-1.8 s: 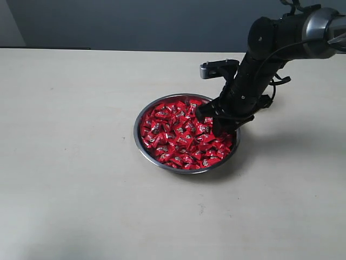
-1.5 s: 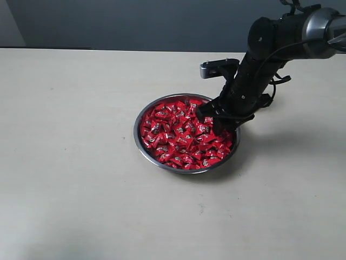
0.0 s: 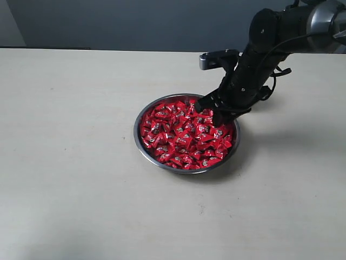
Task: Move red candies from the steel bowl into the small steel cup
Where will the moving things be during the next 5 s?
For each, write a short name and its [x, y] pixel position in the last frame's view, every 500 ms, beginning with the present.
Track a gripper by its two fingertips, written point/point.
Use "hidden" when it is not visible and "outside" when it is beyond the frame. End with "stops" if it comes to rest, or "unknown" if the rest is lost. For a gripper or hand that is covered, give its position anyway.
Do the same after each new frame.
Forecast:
red wrapped candy: [217, 124] [226, 107] [235, 89] [239, 84] [241, 84] hidden hidden hidden hidden hidden hidden
robot's right gripper: [211, 127]/[220, 125] [242, 51]/[251, 50] [242, 74]/[250, 73] [235, 74]/[249, 73] [222, 73]/[233, 74] [216, 98]/[227, 96] [221, 114]/[232, 112] [220, 115]/[231, 113] [218, 114]/[229, 113] [219, 114]/[230, 112] [218, 112]/[229, 110]

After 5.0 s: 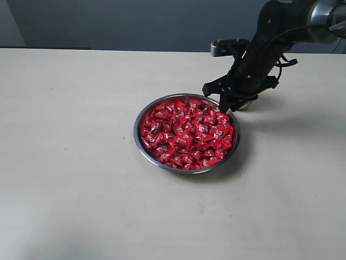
red wrapped candy: [223, 118] [223, 119] [223, 121] [223, 121] [223, 111] [241, 72] [249, 64] [246, 77] [245, 82] stops
robot's right gripper: [218, 112]/[229, 110] [216, 117]/[227, 116] [216, 120]/[227, 118] [221, 119]/[221, 119] [217, 108]/[217, 108] [242, 47]/[242, 47] [244, 65]/[244, 65] [243, 69]/[244, 69] [242, 78]/[242, 78] [233, 79]/[244, 78] [217, 47]/[228, 48]

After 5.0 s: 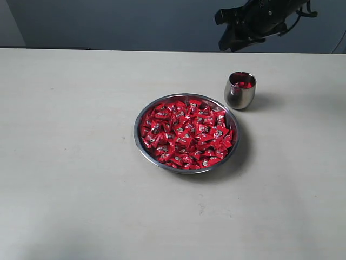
red wrapped candy: [182, 141] [182, 141] [182, 141] [180, 141] [177, 141] [177, 141] [176, 141] [176, 142] [176, 144] [176, 141] [184, 105]
robot's right gripper: [217, 47]/[228, 48] [175, 114]/[188, 111] [184, 137]/[197, 135] [184, 138]/[197, 139] [179, 143]/[192, 144] [171, 139]/[184, 140] [165, 135]/[177, 129] [162, 145]/[173, 139] [166, 149]/[176, 142] [169, 144]/[174, 140] [179, 106]/[185, 103]

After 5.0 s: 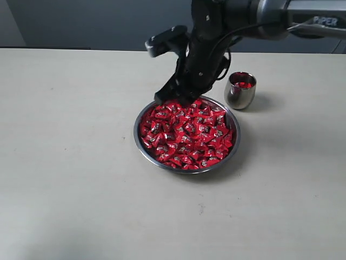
red wrapped candy: [184, 105] [211, 91] [237, 76] [241, 76] [238, 79] [236, 82] stops
robot's right gripper: [179, 106]/[185, 103] [244, 46]/[251, 45] [234, 65]/[240, 65] [235, 78]/[240, 77] [232, 77]/[238, 76] [228, 79]/[242, 77] [228, 68]/[242, 66] [215, 60]/[229, 60] [176, 95]/[191, 92] [146, 106]/[159, 100] [152, 121]/[164, 114]

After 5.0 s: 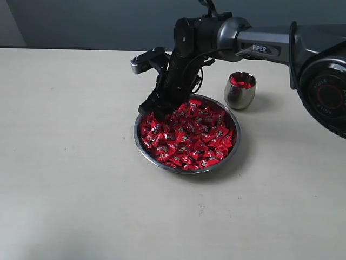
red wrapped candy: [162, 116] [162, 120] [162, 116] [174, 109] [201, 92] [235, 69] [252, 60] [245, 72] [244, 78] [245, 80] [247, 80]
robot's right gripper: [152, 121]/[164, 114] [153, 125]/[164, 118] [156, 123]/[162, 118] [165, 106]/[172, 102] [186, 107]/[194, 104] [190, 99]/[198, 95] [255, 58]/[264, 57] [237, 73]/[245, 71] [237, 76]/[245, 74] [236, 78]/[244, 77] [232, 79]/[248, 76]

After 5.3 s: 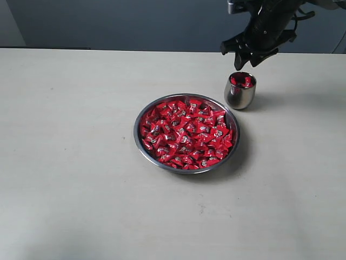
robot's right gripper: [233, 68]/[250, 65] [207, 79]/[222, 79] [175, 139]/[189, 133] [176, 140]/[188, 132] [182, 140]/[193, 130] [187, 142]/[193, 128] [180, 152]/[185, 138] [179, 150]/[184, 136] [179, 153]/[183, 142] [181, 147]/[181, 147] [185, 121]/[185, 121]

